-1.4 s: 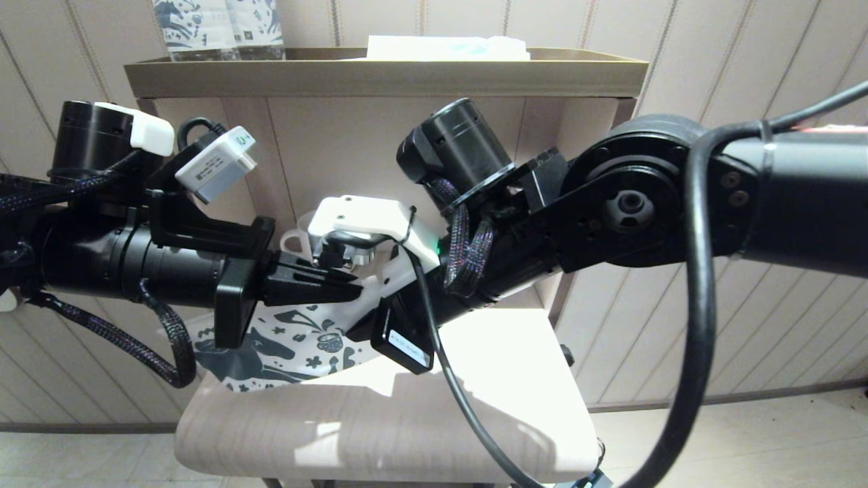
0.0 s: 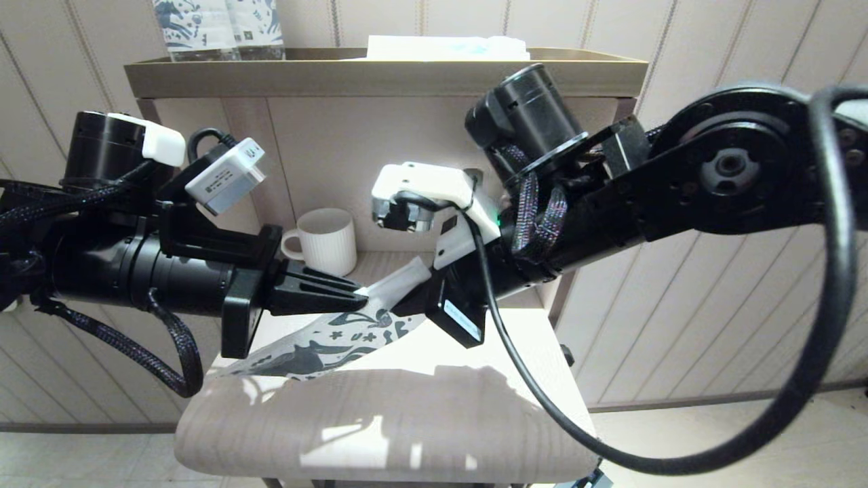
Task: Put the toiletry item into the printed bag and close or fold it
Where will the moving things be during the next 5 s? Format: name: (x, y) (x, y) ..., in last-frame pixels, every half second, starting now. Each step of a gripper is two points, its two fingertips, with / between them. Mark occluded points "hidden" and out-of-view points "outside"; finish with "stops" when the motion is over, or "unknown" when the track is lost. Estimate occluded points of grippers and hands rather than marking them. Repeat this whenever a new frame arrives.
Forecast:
white bag with blue print: (339, 335) (391, 311) (449, 283) (491, 276) (494, 277) (478, 292) (461, 281) (427, 271) (412, 288) (413, 299) (414, 310)
robot's left gripper: (359, 292)/(360, 295) (362, 294)/(362, 297) (363, 294)/(363, 297) (364, 295)/(364, 299) (365, 294)/(365, 297) (367, 293)/(367, 296) (354, 262)/(359, 297) (298, 203)/(304, 245) (296, 198)/(304, 245) (300, 203)/(308, 252) (291, 275)/(295, 299)
robot's right gripper: (395, 307)/(396, 304) (443, 290)/(444, 287) (511, 260)/(512, 258) (555, 260)/(556, 257) (553, 255)/(553, 252) (535, 262)/(536, 260) (523, 257)/(523, 255) (483, 249)/(484, 247) (459, 268)/(471, 251) (457, 266)/(484, 232) (495, 309)/(525, 259)

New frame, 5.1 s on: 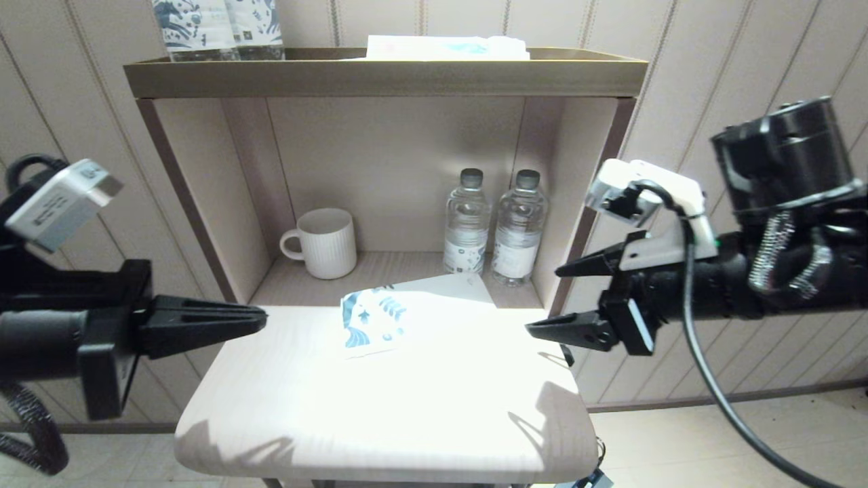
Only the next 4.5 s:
robot's left gripper: (262, 312)/(263, 314) (29, 461)/(31, 462) outside outside outside outside outside outside outside outside
robot's right gripper: (527, 327)/(558, 271) (788, 423)/(846, 355) outside outside outside outside outside outside stops

